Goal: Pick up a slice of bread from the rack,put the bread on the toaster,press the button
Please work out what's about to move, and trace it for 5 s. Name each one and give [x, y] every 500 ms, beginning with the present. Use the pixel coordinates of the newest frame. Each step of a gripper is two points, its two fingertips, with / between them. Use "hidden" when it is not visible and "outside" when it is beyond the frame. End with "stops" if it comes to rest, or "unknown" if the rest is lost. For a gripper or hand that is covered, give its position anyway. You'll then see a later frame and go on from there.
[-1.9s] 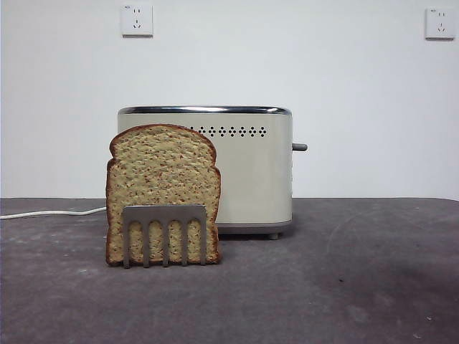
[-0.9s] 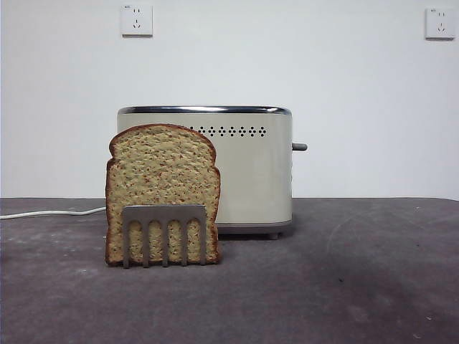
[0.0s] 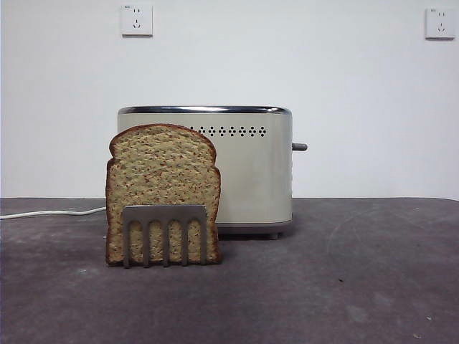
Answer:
slice of brown bread: [163, 195] [163, 195] [163, 195] [163, 195] [163, 195] [165, 157] [180, 59] [189, 25] [191, 50] [198, 77] [202, 106]
left gripper: outside outside [129, 10]/[132, 6] [157, 117]/[162, 109] [171, 156]/[173, 151] [173, 117]/[175, 113] outside outside [194, 31]/[194, 30] [203, 51]/[204, 50] [209, 62]/[206, 60]
right gripper: outside outside outside outside outside outside outside outside outside [450, 1]/[453, 4] [422, 19]/[426, 23]

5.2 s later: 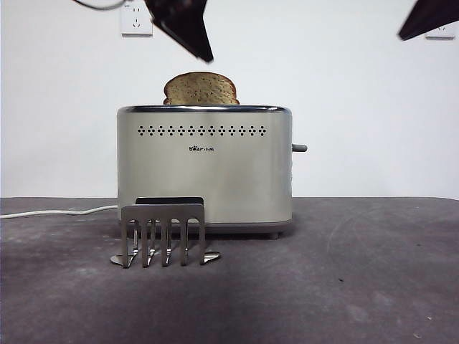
slice of brown bread: [202, 120] [202, 120] [202, 121] [202, 127] [202, 144] [202, 151] [202, 145] [203, 117] [199, 120] stops
gray toaster lever: [301, 148] [301, 148] [301, 149] [301, 154] [300, 170] [300, 181] [300, 175] [300, 147] stops
right gripper: [399, 34]/[402, 39] [328, 76]/[330, 80] [305, 116]/[307, 120] [294, 146]/[297, 149] [297, 162]/[300, 165] [293, 172]/[295, 176] [294, 161]/[296, 165] [302, 108]/[304, 111] outside outside outside

